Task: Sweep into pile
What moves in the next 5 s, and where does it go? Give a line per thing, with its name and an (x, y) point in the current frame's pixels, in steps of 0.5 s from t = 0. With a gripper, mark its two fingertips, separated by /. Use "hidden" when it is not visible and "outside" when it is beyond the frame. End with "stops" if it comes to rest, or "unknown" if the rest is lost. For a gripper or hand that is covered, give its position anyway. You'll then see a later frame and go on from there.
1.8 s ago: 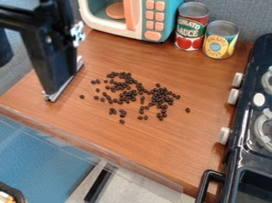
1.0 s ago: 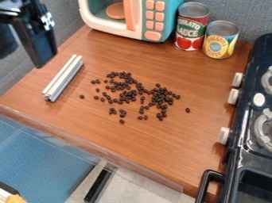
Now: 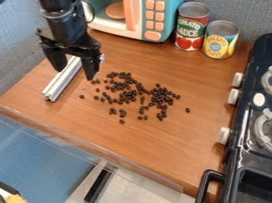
silver aluminum bar: (63, 78) (63, 78) (63, 78) (63, 78) (63, 78) (62, 78) (62, 78) (71, 81) (83, 85) (89, 86) (101, 88)
black robot gripper: (61, 70)/(90, 80) (53, 65)/(80, 74) (44, 66)/(69, 74) (44, 74)/(69, 82) (46, 79)/(67, 86) (51, 79)/(65, 85) (51, 79)/(65, 85) (60, 83)/(74, 89) (73, 87)/(87, 92) (79, 88)/(93, 94) (91, 91)/(105, 96)

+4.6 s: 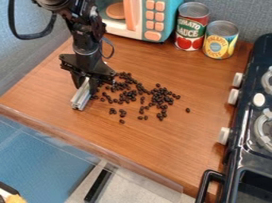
silver aluminum bar: (89, 86) (104, 89) (118, 91) (133, 93) (148, 97) (160, 100) (162, 94) (134, 64) (108, 59) (96, 60) (96, 67)
dark coffee beans: (137, 94) (142, 95) (148, 97) (153, 98) (164, 102) (174, 105) (180, 106) stops
black robot gripper: (79, 89)/(93, 94) (94, 91)/(108, 96) (109, 94)/(123, 99) (124, 96)/(138, 101) (139, 100)/(154, 106) (151, 103)/(166, 108) (153, 99)/(168, 103) (124, 66)/(139, 70) (97, 61)/(111, 66) (86, 60)/(98, 66) (85, 67)/(96, 73)

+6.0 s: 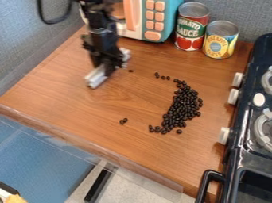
silver aluminum bar: (108, 68) (122, 70) (134, 73) (143, 78) (152, 85) (157, 93) (141, 72) (113, 64) (99, 86) (96, 100) (102, 105)
black robot gripper: (98, 69)/(109, 75) (112, 71)/(123, 78) (124, 74)/(134, 81) (133, 79)/(143, 87) (141, 86)/(151, 94) (145, 92)/(155, 101) (128, 72)/(139, 80) (102, 65)/(116, 71) (88, 89)/(103, 94) (85, 104)/(100, 108) (92, 108)/(107, 113)

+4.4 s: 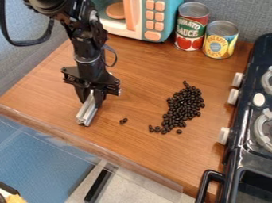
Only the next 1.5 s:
silver aluminum bar: (95, 100) (101, 104) (106, 108) (112, 113)
black robot gripper: (84, 103)/(98, 108) (91, 107)/(105, 112) (97, 112)/(112, 116) (104, 117)/(119, 120)

